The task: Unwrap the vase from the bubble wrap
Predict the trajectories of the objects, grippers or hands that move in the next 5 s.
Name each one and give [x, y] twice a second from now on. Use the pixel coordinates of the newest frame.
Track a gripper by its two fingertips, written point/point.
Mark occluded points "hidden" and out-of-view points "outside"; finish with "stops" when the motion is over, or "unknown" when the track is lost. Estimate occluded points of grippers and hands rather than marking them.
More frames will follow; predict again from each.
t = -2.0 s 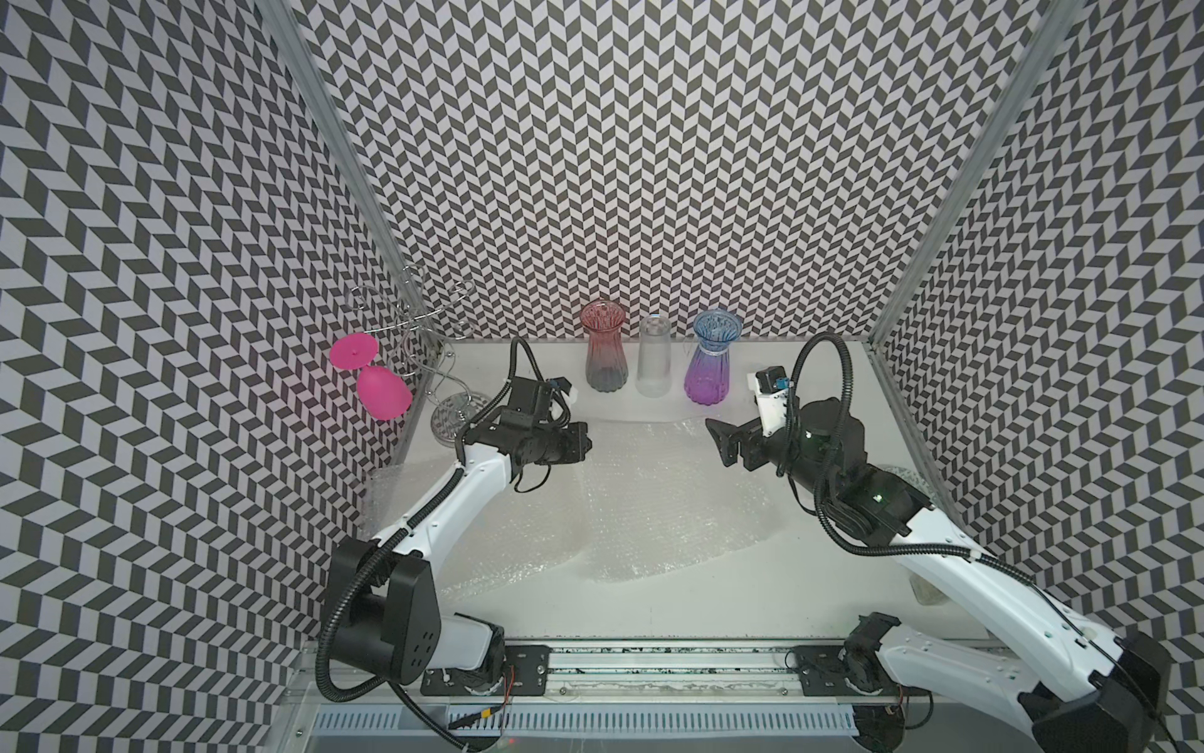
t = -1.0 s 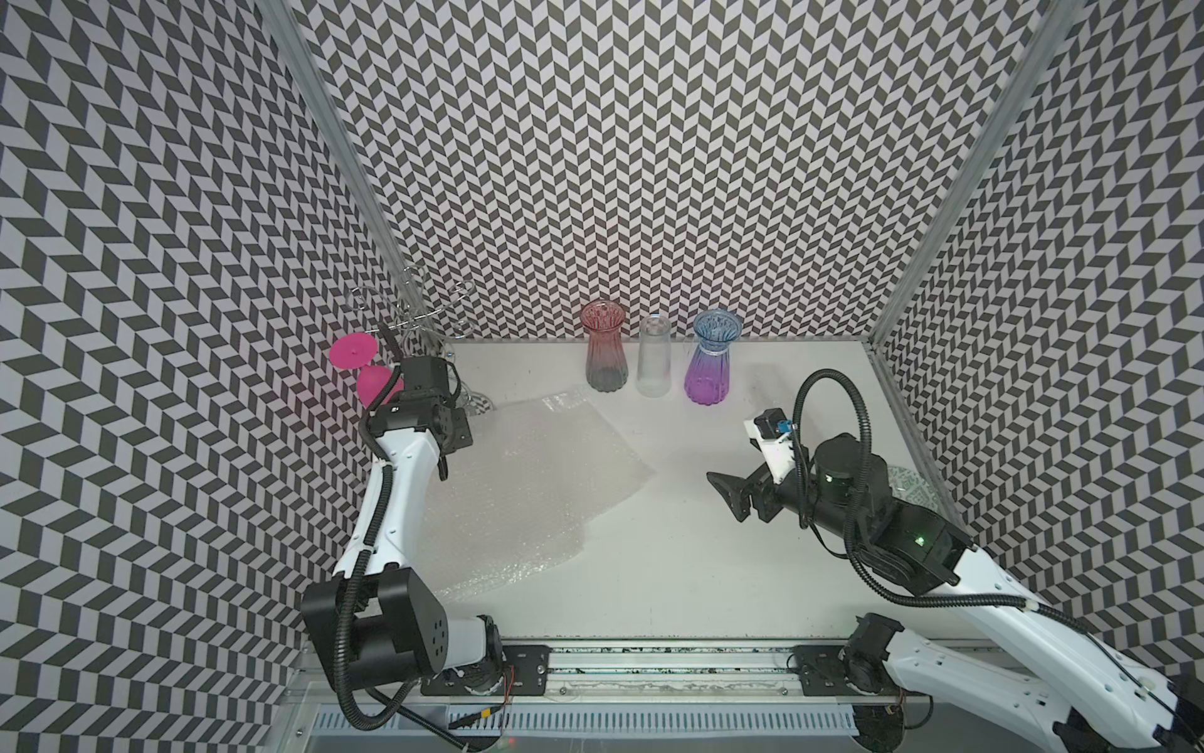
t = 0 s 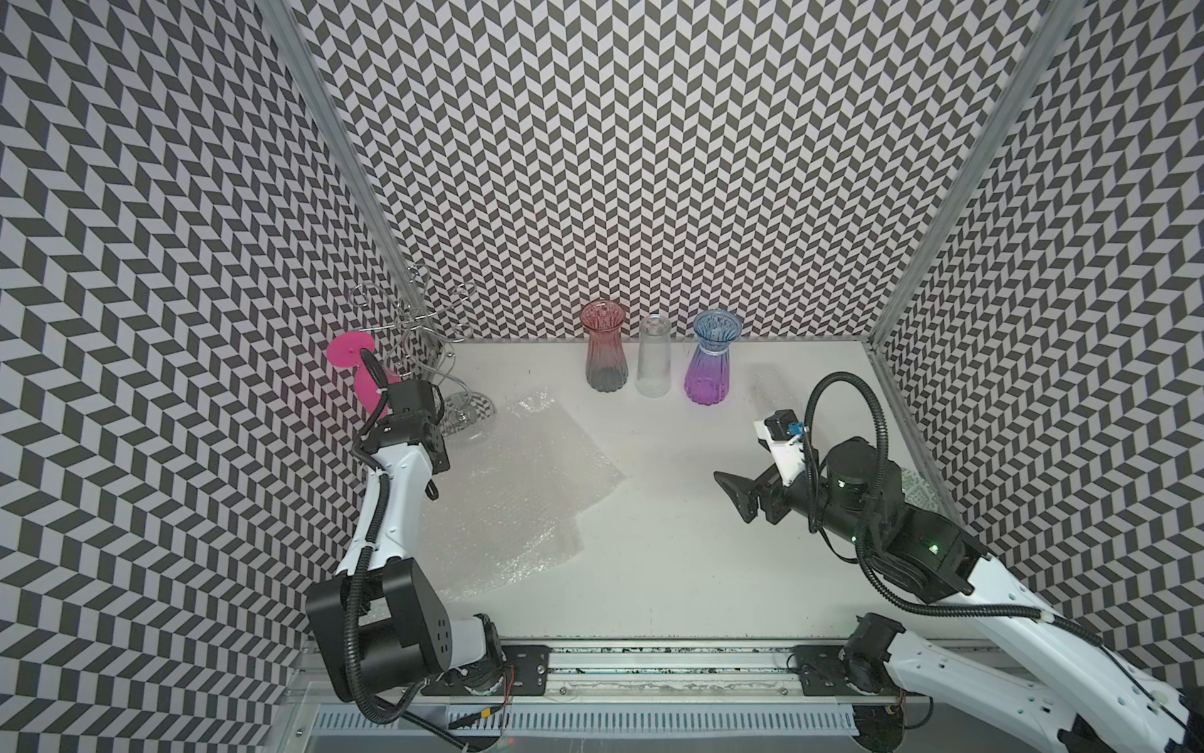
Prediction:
bubble wrap sheet: [790, 427] [790, 427] [790, 427] [790, 427] [790, 427] [790, 427] [790, 427] [774, 436] [739, 461] [710, 480] [703, 485]
clear glass vase: [790, 429] [790, 429] [790, 429] [790, 429] [790, 429] [790, 429] [790, 429] [776, 439] [742, 465] [714, 484] [706, 490]
left gripper: [440, 457]/[440, 461] [429, 461]/[429, 465] [420, 468]/[421, 474] [432, 463]/[439, 475] [506, 455]/[510, 473] [674, 499]/[662, 521] [689, 501]/[677, 523] [678, 501]/[667, 523] [674, 494]/[665, 514] [681, 486]/[674, 504] [686, 482]/[679, 499]
right gripper: [713, 473]/[747, 521] [715, 474]/[749, 525] [715, 477]/[749, 528] [720, 469]/[749, 518] [743, 445]/[755, 485] [788, 418]/[788, 454] [790, 422]/[788, 450] [772, 442]/[773, 456] [739, 469]/[744, 484] [710, 489]/[723, 509] [703, 494]/[724, 519]

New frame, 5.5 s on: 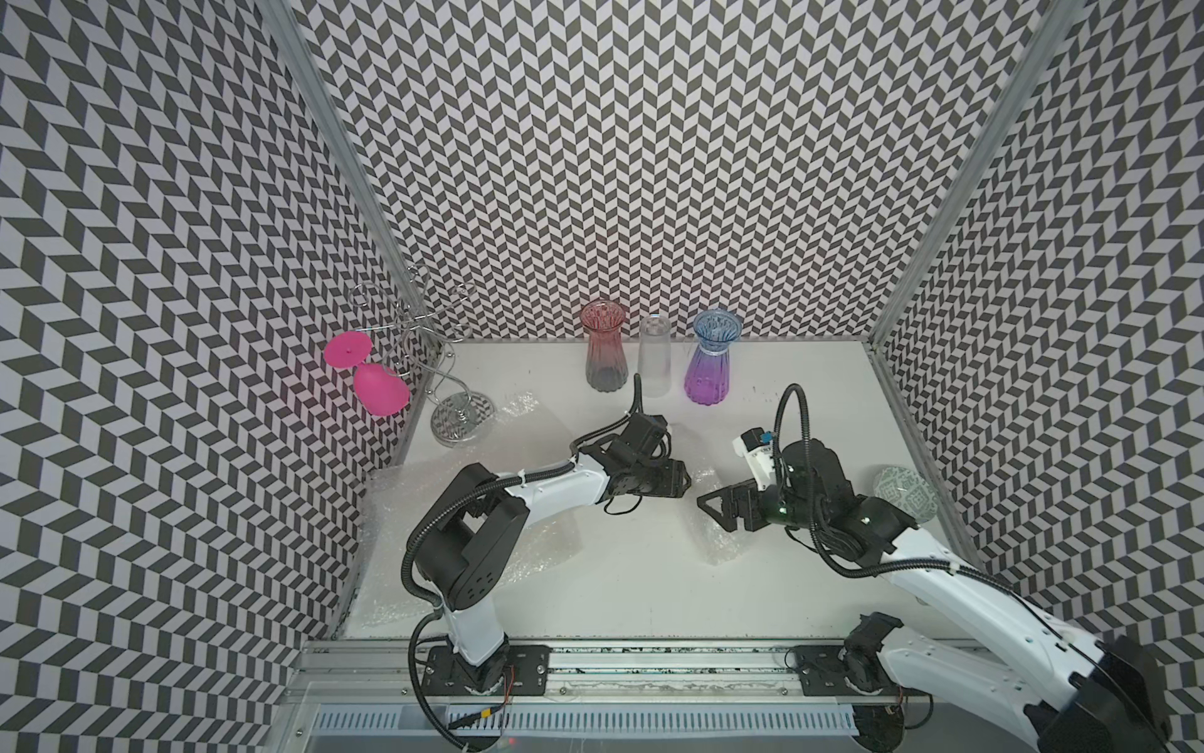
left gripper: [690, 478]/[685, 493] [663, 497]/[661, 504] [675, 488]/[670, 499] [699, 480]/[691, 496] [683, 491]/[678, 502] [667, 501]/[665, 507] [664, 503]/[662, 508] [668, 503]/[664, 514] [690, 525]/[682, 543] [717, 557]/[708, 572] [722, 561]/[717, 569]
right gripper: [696, 499]/[724, 529] [711, 509]/[734, 538] [708, 529]/[730, 552] [696, 529]/[721, 552] [702, 537]/[726, 560] [710, 546]/[732, 569] [707, 550]/[723, 566] [708, 548]/[716, 557] stops

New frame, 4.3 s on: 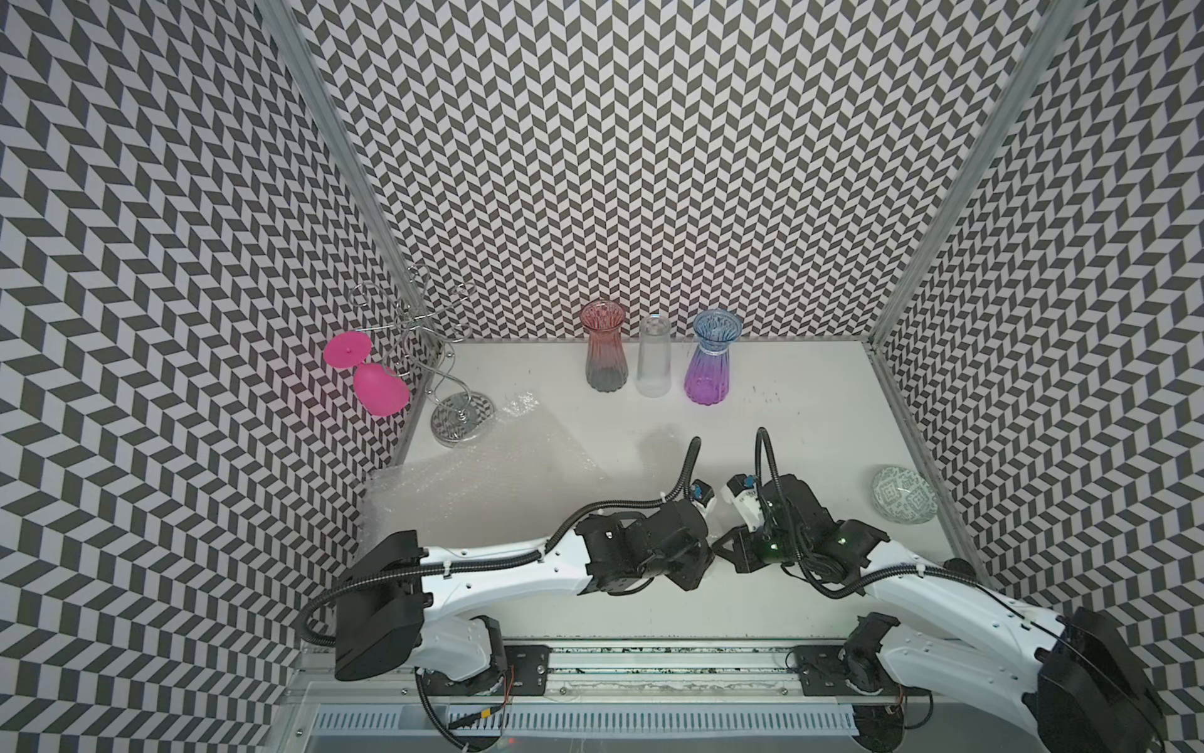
left gripper: [715, 555]/[704, 574] [721, 560]/[715, 569] [722, 561]/[717, 569] [690, 563]/[687, 569] [656, 565]/[654, 571] [647, 570]/[643, 578] [656, 551]/[648, 568] [669, 478]/[664, 494] [665, 468]/[661, 480] [656, 475]/[654, 482] [651, 476]/[649, 482]
right gripper: [711, 546]/[717, 553] [713, 546]/[718, 553] [713, 546]/[719, 553] [709, 548]/[715, 555] [712, 547]/[717, 555] [713, 546]/[719, 553] [713, 542]/[721, 551] [701, 524]/[717, 540] [678, 485]/[695, 505] [672, 479]/[687, 495] [664, 474]/[672, 484]

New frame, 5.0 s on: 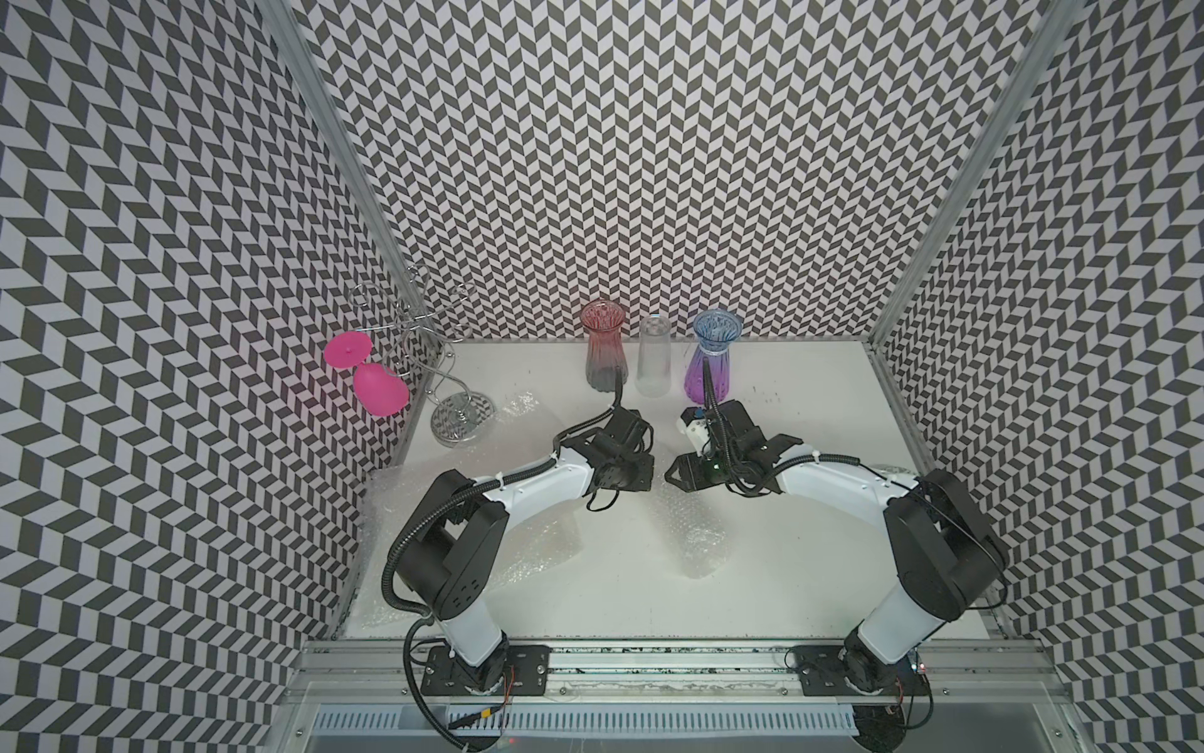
left gripper: [651, 476]/[649, 482] [643, 479]/[642, 485] [636, 482]/[635, 488] [632, 484]/[631, 494] [654, 476]/[649, 491] [674, 469]/[665, 486] [677, 465]/[669, 479] [671, 459]/[666, 466] [657, 454]/[655, 460] [647, 458]/[647, 463] [637, 461]/[637, 467]
right gripper: [664, 474]/[672, 484] [681, 477]/[688, 488] [698, 479]/[704, 491] [709, 482]/[713, 495] [708, 482]/[713, 495] [707, 482]/[712, 495] [705, 482]/[711, 496] [705, 484]/[711, 497] [710, 488]/[717, 503] [707, 490]/[718, 513] [679, 498]/[694, 522]

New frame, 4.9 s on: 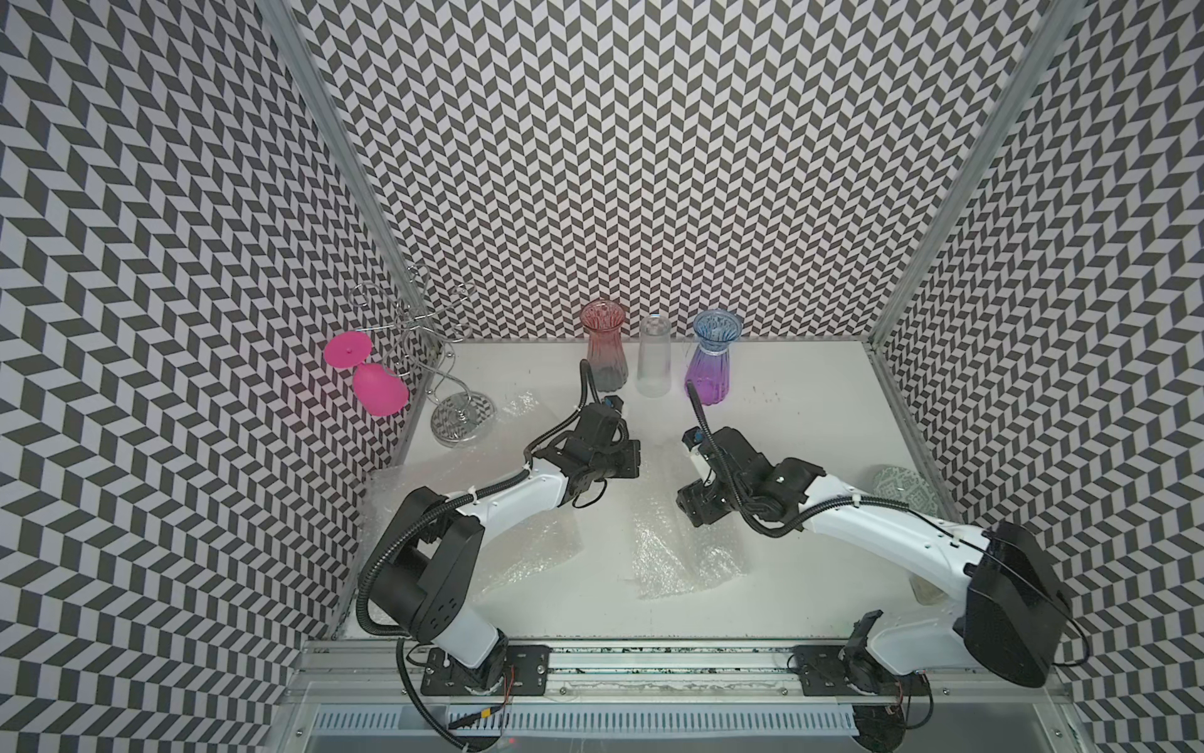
bubble wrap sheet: [681, 520] [678, 521] [683, 519] [693, 515] [700, 515] [702, 516] [703, 514] stops
clear glass vase: [685, 516] [679, 517] [677, 518] [678, 517] [680, 516] [681, 516] [683, 518] [686, 516] [704, 512] [729, 471] [774, 408]
left gripper: [640, 459]/[640, 465] [626, 467]/[626, 473] [619, 471]/[619, 476] [616, 471]/[616, 477] [613, 476]/[613, 482] [610, 483]/[610, 489] [608, 489]/[608, 495] [604, 493]/[604, 499] stops
right gripper: [677, 499]/[694, 523] [684, 495]/[696, 515] [716, 485]/[723, 501] [753, 471]/[759, 486] [719, 472]/[733, 496] [662, 488]/[677, 515] [637, 489]/[652, 514] [639, 489]/[651, 512] [659, 479]/[672, 505] [696, 434]/[708, 463] [751, 374]/[759, 408]

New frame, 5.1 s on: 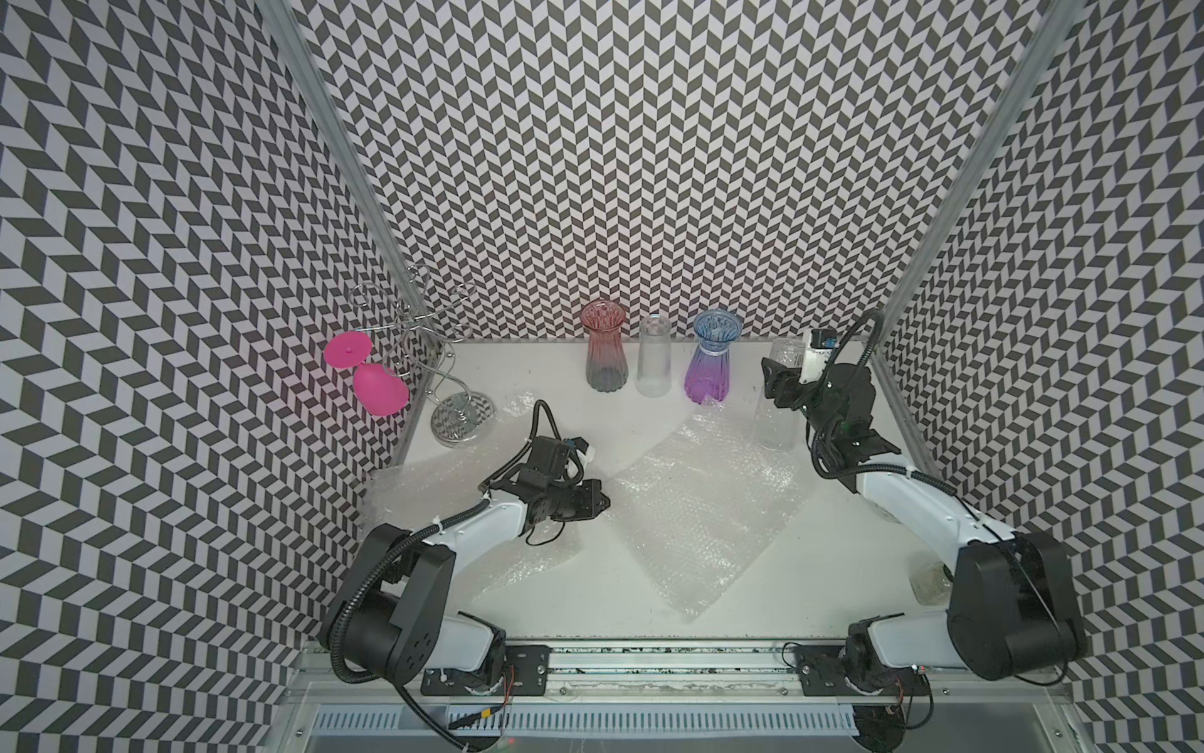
bubble wrap sheet: [709, 508] [710, 508] [712, 508] [717, 508] [720, 508] [723, 508] [723, 508] [718, 509] [701, 507] [650, 483] [581, 453]
clear glass vase: [783, 395] [773, 381] stops
left gripper: [609, 501]/[608, 506] [609, 505]/[608, 511] [611, 509]/[609, 515] [617, 506]/[615, 512] [622, 505]/[620, 511] [625, 506]/[624, 510] [624, 501]/[622, 507] [618, 491]/[616, 497] [609, 469]/[607, 474] [580, 429]/[580, 435] [505, 420]/[505, 426]
right gripper: [762, 361]/[769, 397] [756, 352]/[764, 387] [751, 345]/[759, 379] [751, 343]/[758, 378] [752, 344]/[758, 380] [754, 346]/[758, 383] [761, 355]/[766, 393] [763, 364]/[770, 407] [726, 389]/[741, 435] [726, 414]/[750, 465] [726, 441]/[759, 494]

